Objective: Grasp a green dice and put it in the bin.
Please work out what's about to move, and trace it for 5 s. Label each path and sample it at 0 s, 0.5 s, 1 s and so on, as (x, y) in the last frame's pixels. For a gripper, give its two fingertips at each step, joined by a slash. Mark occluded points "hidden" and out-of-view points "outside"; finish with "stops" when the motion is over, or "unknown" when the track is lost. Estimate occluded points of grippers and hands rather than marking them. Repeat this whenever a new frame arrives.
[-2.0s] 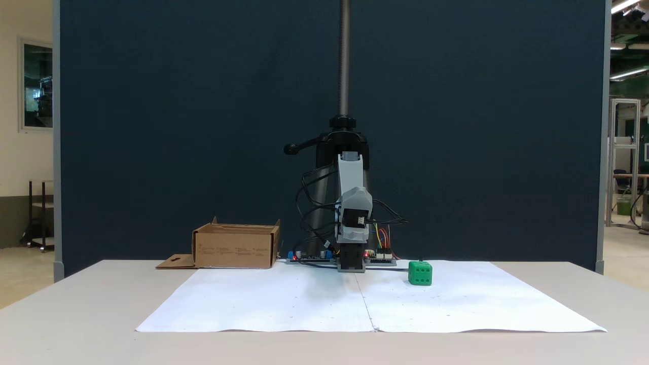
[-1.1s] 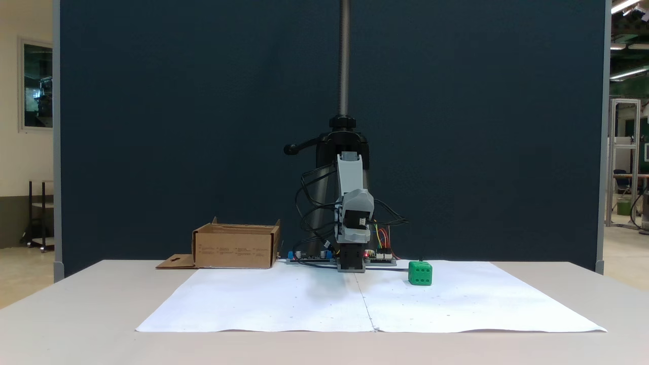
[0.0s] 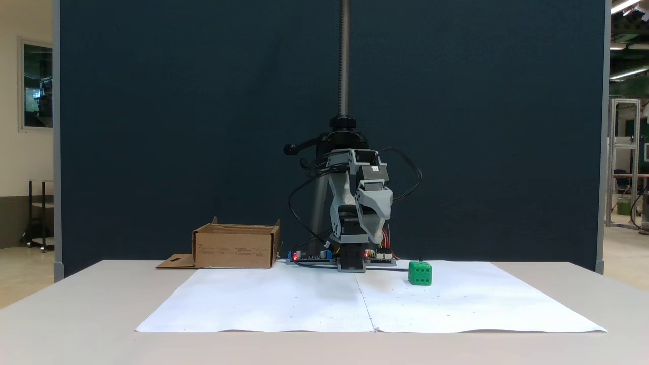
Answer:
gripper: (394, 219)/(385, 236) (391, 198)/(386, 214) (408, 214)/(397, 221) (418, 217)/(409, 222) (404, 226)/(396, 225) (422, 217)/(415, 218) (437, 238)/(432, 236) (450, 257)/(439, 251) (450, 269)/(436, 261) (434, 279)/(423, 270) (426, 285)/(415, 274)

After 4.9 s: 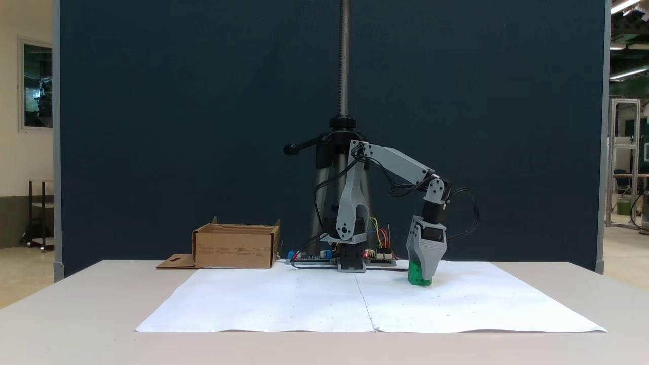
green dice: (420, 273) (420, 273) (419, 272) (422, 270) (415, 262) (341, 250) (251, 224) (245, 209) (249, 218) hidden hidden
gripper: (427, 283)/(417, 272) (421, 287)/(411, 276) (421, 287)/(412, 277) (419, 286)/(414, 280) (425, 274)/(426, 273) (332, 261)/(343, 266) (232, 234)/(246, 242) (224, 205)/(234, 214) (234, 224)/(246, 230) (227, 222)/(247, 233) (212, 179)/(230, 198)

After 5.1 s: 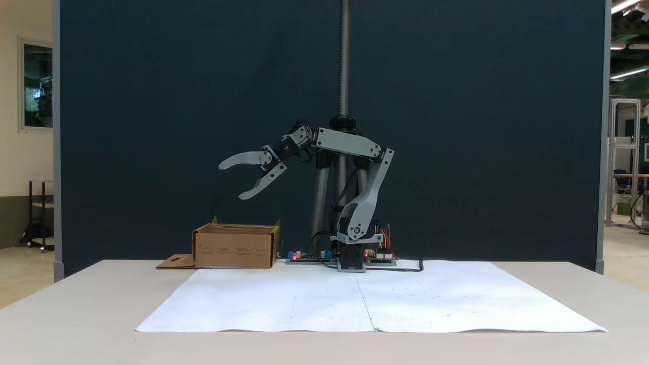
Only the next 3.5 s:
gripper: (215, 170)/(233, 191) (290, 140)/(300, 171) (375, 157)/(373, 188) (365, 199)/(365, 229) (357, 211)/(358, 242) (357, 202)/(358, 234) (356, 190)/(358, 223) (357, 189)/(358, 223)

